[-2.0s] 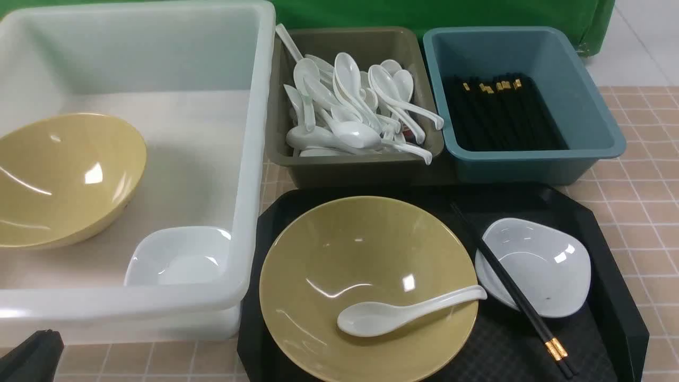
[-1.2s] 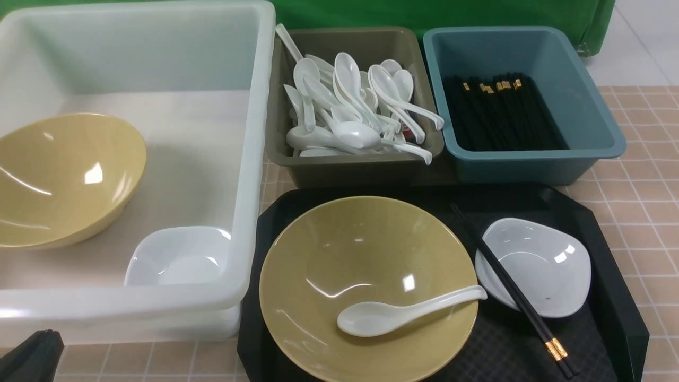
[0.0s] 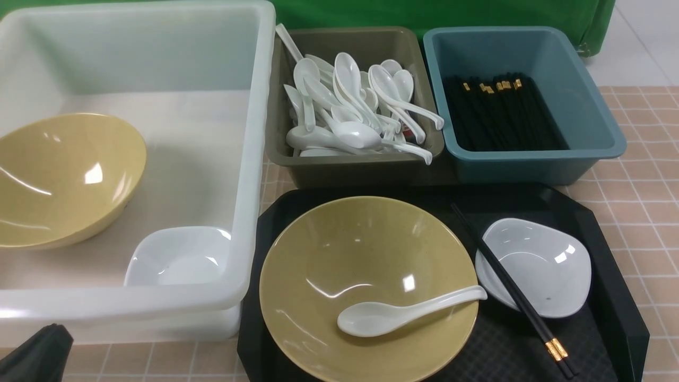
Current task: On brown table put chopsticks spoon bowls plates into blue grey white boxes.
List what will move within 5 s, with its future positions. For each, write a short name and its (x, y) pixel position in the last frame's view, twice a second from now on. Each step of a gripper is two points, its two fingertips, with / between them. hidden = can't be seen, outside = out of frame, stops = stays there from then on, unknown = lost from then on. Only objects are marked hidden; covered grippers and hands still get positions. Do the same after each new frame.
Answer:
black chopsticks with gold bands: (513, 292) (513, 292) (513, 292) (513, 292) (513, 292) (513, 292) (517, 290) (529, 277) (534, 193) (523, 65) (515, 101)
robot's left gripper: (59, 338)/(59, 338) (67, 309)/(67, 309) outside (124, 223)/(124, 223) (294, 228)/(294, 228) (302, 215)/(302, 216) (303, 218)/(303, 218) (303, 218)/(303, 218) (294, 181)/(294, 182) (380, 24)/(381, 24) (328, 56)/(328, 56)
robot's right gripper: outside outside outside (639, 237)/(642, 235) (513, 263)/(534, 250) (486, 274)/(518, 257) (489, 277)/(513, 265) (496, 273)/(506, 268) (511, 166)/(521, 160) (496, 4)/(507, 2) (496, 61)/(529, 53)

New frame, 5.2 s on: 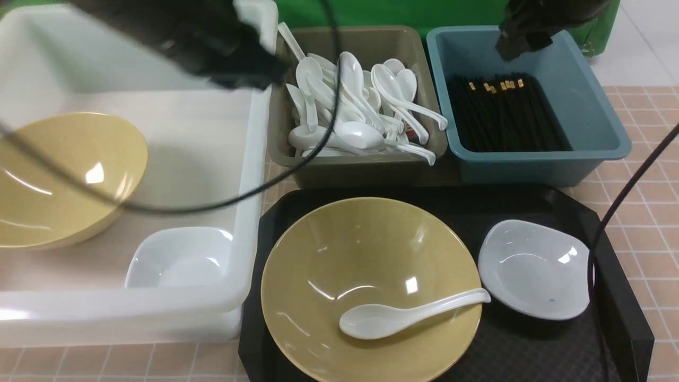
white soup spoon: (406, 313) (406, 313) (406, 313) (406, 313) (405, 226) (387, 66) (366, 68) (363, 88) stops
large yellow bowl: (369, 290) (369, 290) (369, 290) (369, 290) (369, 290) (369, 290) (369, 290) (369, 290) (371, 275) (375, 249) (207, 188)
robot's left gripper: (262, 82)/(262, 82) (208, 228)/(208, 228) (239, 222)/(239, 222) (242, 222)/(242, 223) (231, 205)/(231, 205) (223, 89)/(223, 89) (299, 112)/(300, 113) (338, 193)/(360, 216) (341, 221)/(353, 234) (335, 181)/(335, 181) (22, 97)/(23, 97)
robot's right gripper: (497, 59)/(531, 41) (417, 236)/(426, 196) (407, 323)/(406, 282) (421, 351)/(419, 311) (402, 277)/(402, 261) (379, 32)/(392, 24) (367, 23)/outside (460, 42)/(487, 15) (473, 57)/(487, 41) (426, 57)/(427, 54) (311, 62)/(312, 58)

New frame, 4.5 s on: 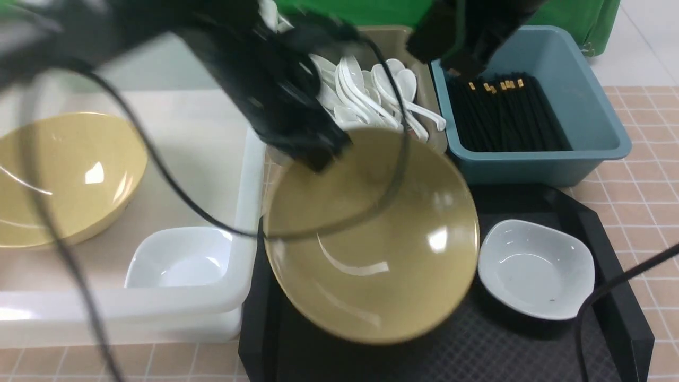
large yellow bowl: (371, 235) (196, 185) (33, 140) (43, 162) (49, 174) stops
small white dish: (535, 270) (535, 270) (535, 270) (535, 270) (535, 270) (535, 270) (535, 270) (519, 249) (409, 186) (171, 169) (165, 242)
robot's left gripper: (321, 162)/(321, 162) (3, 99)/(3, 98) outside outside (48, 76)/(89, 63) (391, 177)/(424, 192) (475, 232)/(507, 252) (504, 243)/(508, 245) (393, 74)/(393, 74) (128, 145)/(128, 145) (131, 219)/(131, 219)
robot's right gripper: (413, 54)/(415, 51) (310, 63)/(311, 58) (308, 62)/(309, 58) (311, 66)/(312, 62) (400, 46)/(402, 43) (600, 166)/(603, 164) outside (662, 228)/(665, 226) (596, 165)/(599, 163) (356, 185)/(358, 181) (363, 173)/(365, 169)

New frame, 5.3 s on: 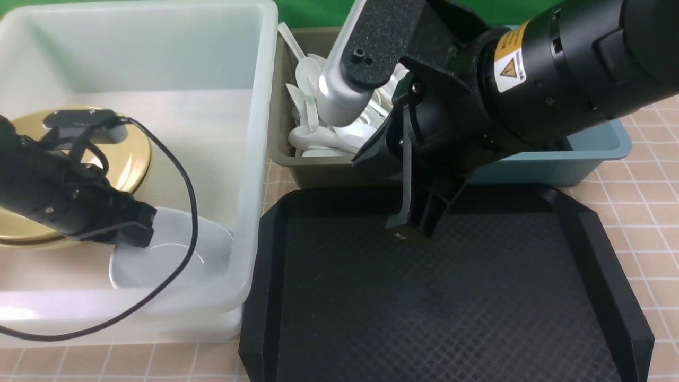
small white dish: (172, 253) (172, 255) (175, 261) stops
robot's left gripper: (143, 234)/(147, 235) (119, 185)/(152, 193) (6, 188)/(6, 188) (4, 307)/(4, 307) (8, 331)/(8, 331) (9, 332)/(9, 332) (9, 332)/(9, 332) (9, 333)/(9, 333) (9, 333)/(9, 333) (22, 320)/(23, 320) (20, 319)/(21, 319)
robot's right gripper: (364, 172)/(366, 167) (367, 173)/(369, 168) (462, 140)/(465, 135) (582, 180)/(586, 173) (595, 187)/(601, 178) (622, 193)/(627, 186) outside outside stops

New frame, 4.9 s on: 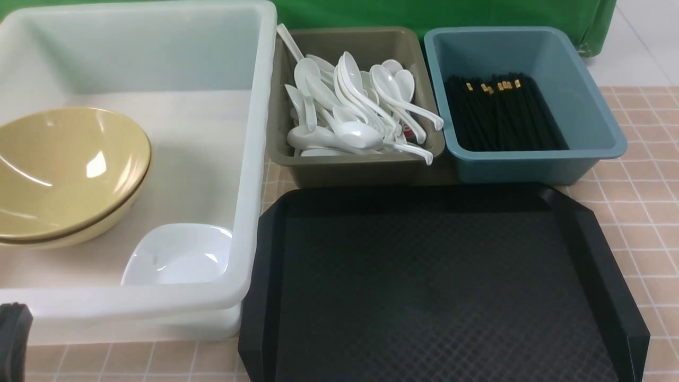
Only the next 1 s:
robot's left gripper: (18, 314)/(18, 314) (37, 343)/(37, 343) (37, 343)/(37, 343)

